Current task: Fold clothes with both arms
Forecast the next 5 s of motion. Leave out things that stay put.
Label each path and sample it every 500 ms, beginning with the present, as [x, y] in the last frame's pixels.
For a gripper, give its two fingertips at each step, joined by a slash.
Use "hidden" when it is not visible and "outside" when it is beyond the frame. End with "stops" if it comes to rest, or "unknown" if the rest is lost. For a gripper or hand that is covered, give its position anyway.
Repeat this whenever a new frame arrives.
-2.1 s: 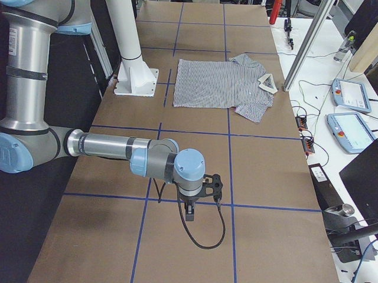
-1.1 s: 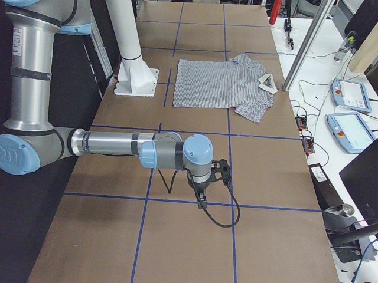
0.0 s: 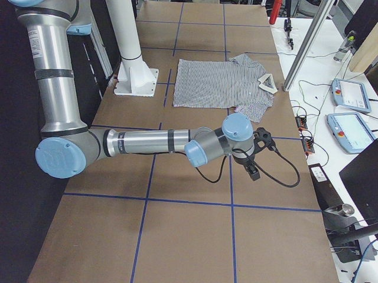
robot's right gripper: [242, 157]/[254, 175] [255, 124]/[264, 139] [265, 103]/[271, 117] [260, 104]/[265, 115] [260, 108]/[262, 116] [260, 111]/[262, 118] [258, 116]/[260, 123] [256, 118]/[258, 125] [256, 118]/[258, 124] [257, 119]/[258, 124] [258, 121]/[258, 123]

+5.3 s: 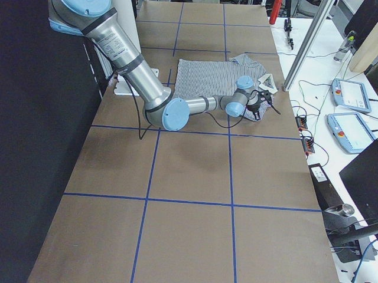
robot's left gripper: outside outside outside outside outside [245, 6]/[239, 11] [246, 26]/[243, 31] [246, 42]/[246, 46] [247, 51]/[248, 54] [247, 52]/[247, 56] [246, 53]/[246, 57]
robot's right gripper: [259, 120]/[259, 120] [258, 105]/[258, 105] [253, 81]/[253, 81] [250, 80]/[250, 80] [252, 73]/[253, 78] [260, 70]/[264, 79] [264, 87]/[272, 99] [263, 94]/[271, 106] stops

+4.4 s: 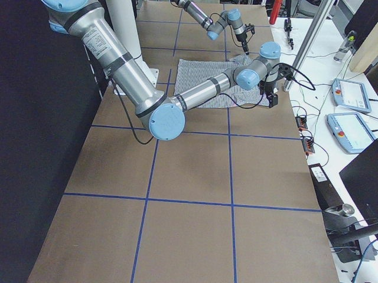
robot's left gripper: [247, 52]/[248, 56] [246, 53]/[246, 57] [246, 53]/[246, 57] [246, 55]/[246, 56] [246, 55]/[246, 55] [247, 61]/[247, 61] [247, 70]/[247, 70] [245, 68]/[246, 71] [235, 55]/[234, 61] [216, 43]/[215, 48] [198, 47]/[197, 51]
robot's right gripper: [262, 95]/[271, 107] [262, 96]/[270, 108] [262, 97]/[270, 109] [261, 97]/[270, 109] [261, 97]/[269, 109] [261, 97]/[269, 109] [261, 96]/[269, 108] [259, 92]/[267, 104] [237, 75]/[240, 88] [197, 72]/[196, 84] [183, 76]/[180, 88]

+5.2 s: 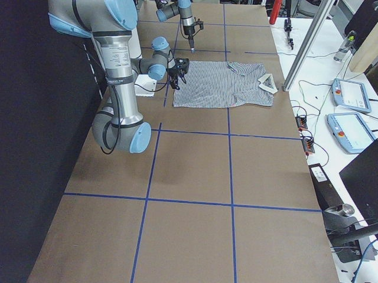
robot's left gripper: [193, 50]/[193, 54] [187, 57]/[188, 60] [184, 59]/[184, 62] [184, 61]/[184, 63] stops
robot's right gripper: [182, 78]/[179, 89] [181, 78]/[178, 90] [181, 79]/[178, 90] [181, 79]/[178, 90] [181, 79]/[178, 91] [180, 80]/[178, 92] [181, 91]/[179, 100] [179, 98]/[177, 105] [179, 100]/[177, 107] [179, 102]/[177, 107] [178, 103]/[178, 103]

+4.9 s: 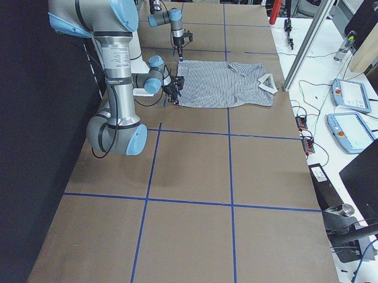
striped polo shirt: [224, 84] [213, 80] [201, 76] [202, 78] [206, 80] [209, 83] [211, 84] stops
robot's left gripper: [182, 62]/[182, 63] [179, 57]/[179, 57] [170, 32]/[170, 32] [173, 26]/[173, 26] [190, 33]/[190, 33] [204, 40]/[204, 40] [217, 49]/[217, 49] [221, 55]/[221, 55] stops
robot's right gripper: [178, 104]/[178, 104] [175, 96]/[175, 97] [162, 75]/[162, 75] [164, 71]/[164, 71] [191, 73]/[191, 74] [212, 82]/[212, 82] [223, 93]/[223, 93] [227, 102]/[227, 102] [228, 102]/[228, 102] [233, 103]/[233, 103] [235, 105]/[235, 106]

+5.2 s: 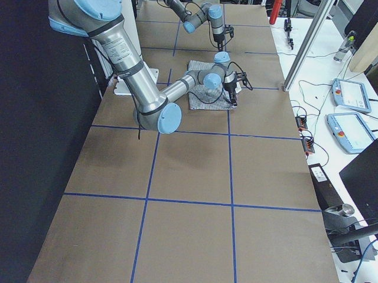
striped polo shirt: [213, 85] [213, 85] [213, 85] [213, 85] [213, 85] [213, 85] [213, 85] [212, 85] [212, 84] [219, 78] [225, 73]
robot's left gripper: [222, 55]/[222, 58] [219, 48]/[219, 55] [205, 48]/[205, 53] [195, 58]/[196, 61] [190, 62]/[190, 65] [189, 63]/[190, 66] [190, 63]/[190, 65] [190, 65]/[190, 65] [194, 62]/[194, 62] [213, 54]/[213, 54] [238, 52]/[238, 52]
robot's right gripper: [235, 102]/[235, 106] [237, 97]/[240, 107] [238, 99]/[242, 110] stops

